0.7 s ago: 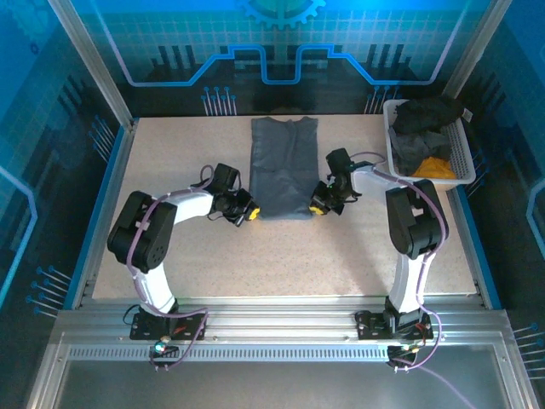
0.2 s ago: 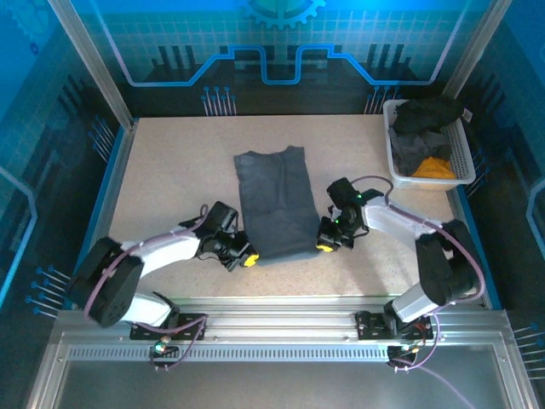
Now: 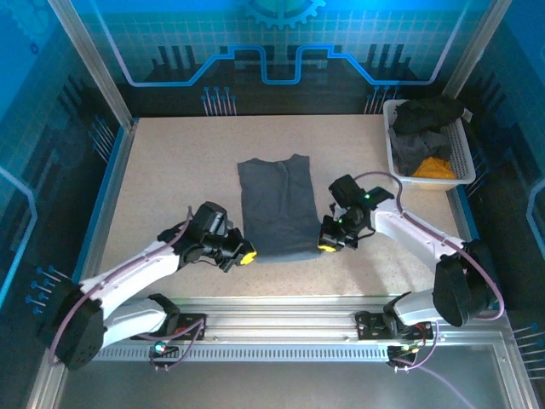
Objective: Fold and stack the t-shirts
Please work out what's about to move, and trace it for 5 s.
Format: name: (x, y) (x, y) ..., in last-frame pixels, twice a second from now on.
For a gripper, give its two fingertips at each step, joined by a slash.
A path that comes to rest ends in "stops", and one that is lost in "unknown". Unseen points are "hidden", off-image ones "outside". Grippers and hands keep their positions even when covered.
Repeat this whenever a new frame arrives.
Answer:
dark gray t-shirt: (278, 210) (278, 194) (276, 184) (275, 181) (275, 181) (252, 170) (212, 152) (186, 143) stops
left gripper: (256, 252)/(255, 256) (251, 190)/(250, 193) (249, 162)/(245, 175) (288, 192)/(281, 215) (303, 203)/(299, 214) (277, 190)/(276, 194) (232, 168)/(231, 173) (203, 159)/(194, 163) (195, 163)/(167, 167) (192, 172)/(155, 179) (192, 186)/(152, 195)
right gripper: (318, 245)/(319, 248) (306, 183)/(307, 185) (294, 157)/(308, 165) (317, 177)/(331, 188) (339, 188)/(350, 199) (348, 189)/(356, 200) (346, 188)/(353, 199) (348, 188)/(359, 199) (365, 185)/(384, 194) (370, 189)/(396, 196) (369, 199)/(400, 202)

